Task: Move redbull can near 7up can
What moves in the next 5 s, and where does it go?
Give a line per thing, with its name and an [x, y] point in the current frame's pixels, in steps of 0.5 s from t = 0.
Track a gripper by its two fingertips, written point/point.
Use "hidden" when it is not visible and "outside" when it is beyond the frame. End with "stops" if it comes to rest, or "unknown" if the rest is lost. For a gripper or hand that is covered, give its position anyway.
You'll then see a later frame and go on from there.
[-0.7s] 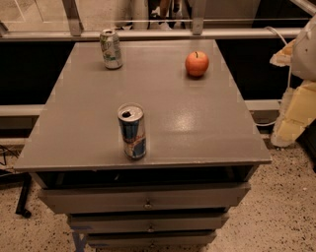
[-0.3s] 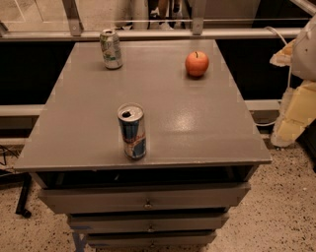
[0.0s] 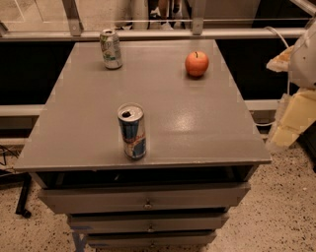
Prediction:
blue and silver Red Bull can: [132, 131] [132, 131] [132, 131] [132, 131] [132, 131] [132, 131] [132, 126] [134, 115] [144, 97] [145, 81] [144, 59]
robot gripper: [272, 148]/[268, 66] [238, 160]/[239, 85] [203, 164]/[209, 95] [171, 163]/[181, 98] [145, 161]/[158, 99] [126, 144]/[138, 106] [119, 131]/[131, 104] [122, 118]/[134, 94] [132, 102]/[144, 76] [134, 86]/[146, 61] [133, 63]/[145, 40]

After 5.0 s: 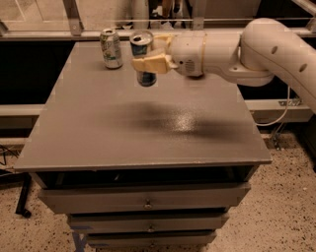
blue and silver Red Bull can: [144, 59] [136, 47] [132, 44] [132, 45] [135, 46] [132, 47] [130, 49] stops
robot gripper: [133, 63]/[145, 40] [125, 51]/[137, 30] [121, 46]/[132, 28] [121, 46]/[132, 30] [126, 47]/[135, 32] [123, 47]/[133, 34] [120, 48]/[131, 35] [117, 52]/[133, 34] [113, 56]/[134, 33] [116, 58]/[141, 31] [140, 59]/[167, 26]

